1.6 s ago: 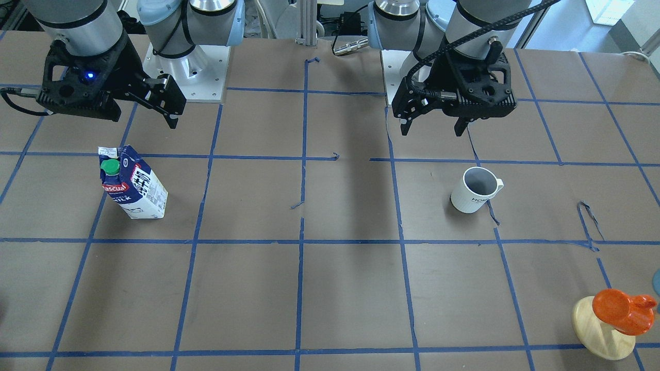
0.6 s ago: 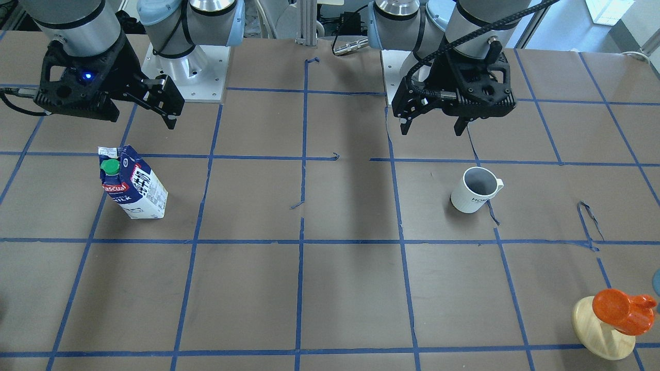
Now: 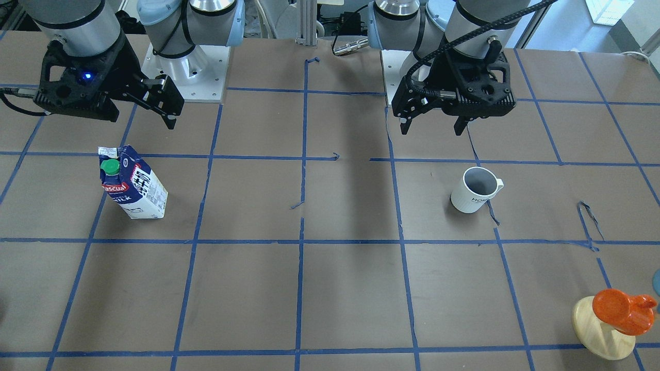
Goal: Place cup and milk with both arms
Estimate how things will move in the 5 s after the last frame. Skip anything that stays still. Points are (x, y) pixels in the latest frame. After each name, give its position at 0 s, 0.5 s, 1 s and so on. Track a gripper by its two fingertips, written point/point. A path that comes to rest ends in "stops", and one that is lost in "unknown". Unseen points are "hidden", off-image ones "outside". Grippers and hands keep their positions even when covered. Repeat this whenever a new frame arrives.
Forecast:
white mug: (475, 190) (475, 190) (475, 190) (475, 190) (475, 190) (475, 190) (475, 190) (475, 194) (461, 201) (403, 201) (328, 195)
robot's left gripper: (454, 132)/(405, 132) (453, 133)/(404, 132) (452, 133)/(403, 132) (456, 135)/(407, 133) (465, 150)/(423, 146) (474, 171)/(438, 165) (468, 181)/(440, 175) (461, 183)/(455, 181) (457, 191)/(456, 190) (387, 192)/(385, 192) (308, 184)/(306, 183)
robot's right gripper: (170, 123)/(117, 116) (171, 123)/(118, 116) (172, 123)/(119, 116) (171, 123)/(119, 116) (171, 123)/(118, 116) (154, 131)/(100, 128) (129, 143)/(76, 144) (125, 160)/(77, 162) (130, 161)/(86, 163) (135, 164)/(91, 166) (131, 169)/(90, 171)

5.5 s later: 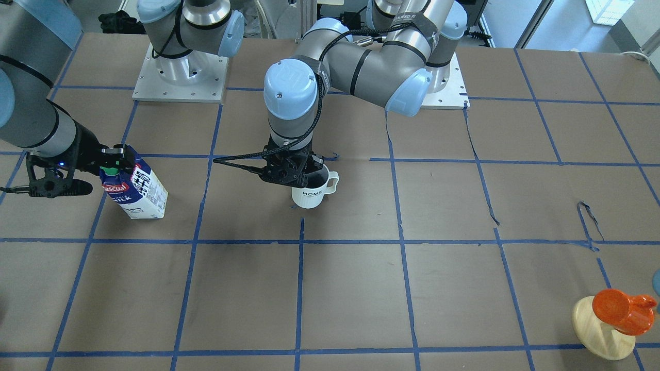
blue and white milk carton: (134, 184) (134, 184) (152, 183) (183, 182) (213, 181) (238, 183) (259, 184) (264, 180) stops
robot's left gripper: (295, 175)/(293, 175) (297, 175)/(288, 173) (320, 175)/(283, 170) (376, 164)/(329, 162) (451, 140)/(404, 144) (473, 129)/(426, 134) stops
robot's right gripper: (129, 168)/(99, 169) (131, 164)/(102, 166) (125, 165)/(107, 166) (149, 160)/(131, 161) (213, 156)/(196, 156) (243, 160)/(226, 162) (258, 161)/(241, 163) (264, 160)/(248, 160) (269, 158)/(253, 158) (276, 157)/(243, 157) (264, 155)/(220, 154)

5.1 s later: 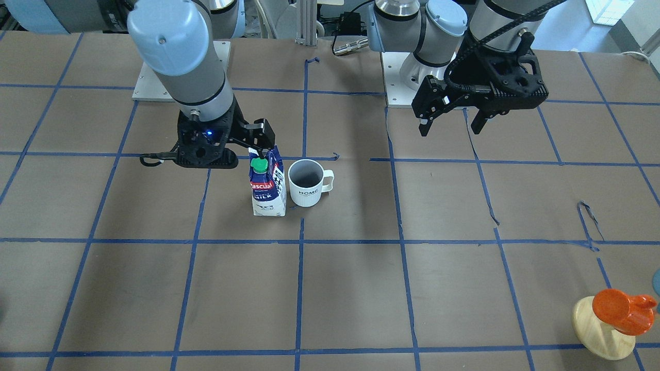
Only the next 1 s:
robot's right gripper: (260, 153)/(215, 152) (198, 134)/(149, 130) (178, 112)/(127, 107)

